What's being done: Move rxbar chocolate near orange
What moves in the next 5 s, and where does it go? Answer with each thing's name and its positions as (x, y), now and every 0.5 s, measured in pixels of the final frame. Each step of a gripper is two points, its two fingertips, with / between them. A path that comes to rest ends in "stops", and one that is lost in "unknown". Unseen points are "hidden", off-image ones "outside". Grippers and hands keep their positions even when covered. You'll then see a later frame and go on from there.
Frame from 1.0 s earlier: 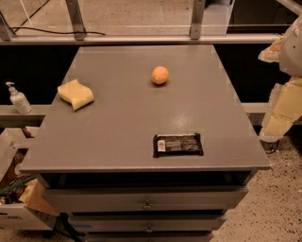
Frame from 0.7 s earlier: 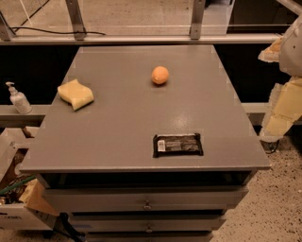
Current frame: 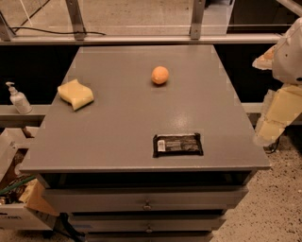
black rxbar chocolate bar: (178, 145) (178, 145) (178, 145) (178, 145) (178, 145) (178, 144) (178, 142) (179, 140) (181, 131) (182, 119) (182, 116)
robot gripper with yellow fingers: (260, 143)/(253, 65) (240, 154)/(233, 79) (214, 164)/(209, 94) (194, 165)/(193, 99) (183, 166)/(185, 103) (180, 158)/(182, 114) (176, 150)/(179, 126) (177, 146)/(179, 125) (177, 135)/(176, 121) (178, 116)/(179, 108) (179, 115)/(179, 107)

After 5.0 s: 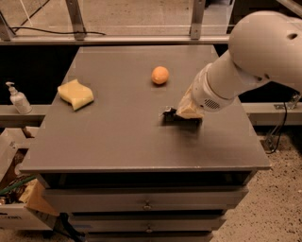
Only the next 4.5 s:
black rxbar chocolate bar: (182, 116) (182, 102) (182, 93) (181, 85) (179, 79) (179, 81) (180, 84) stops
orange: (160, 75) (160, 75) (160, 75) (158, 75) (153, 73) (147, 74) stops
robot gripper with yellow fingers: (179, 115)/(179, 107) (179, 103)/(180, 95) (178, 93)/(179, 86) (177, 84)/(178, 78) (175, 79)/(177, 72) (175, 81)/(177, 74) (176, 83)/(177, 76) (170, 94)/(178, 63) (171, 105)/(185, 50) (188, 101)/(207, 49)

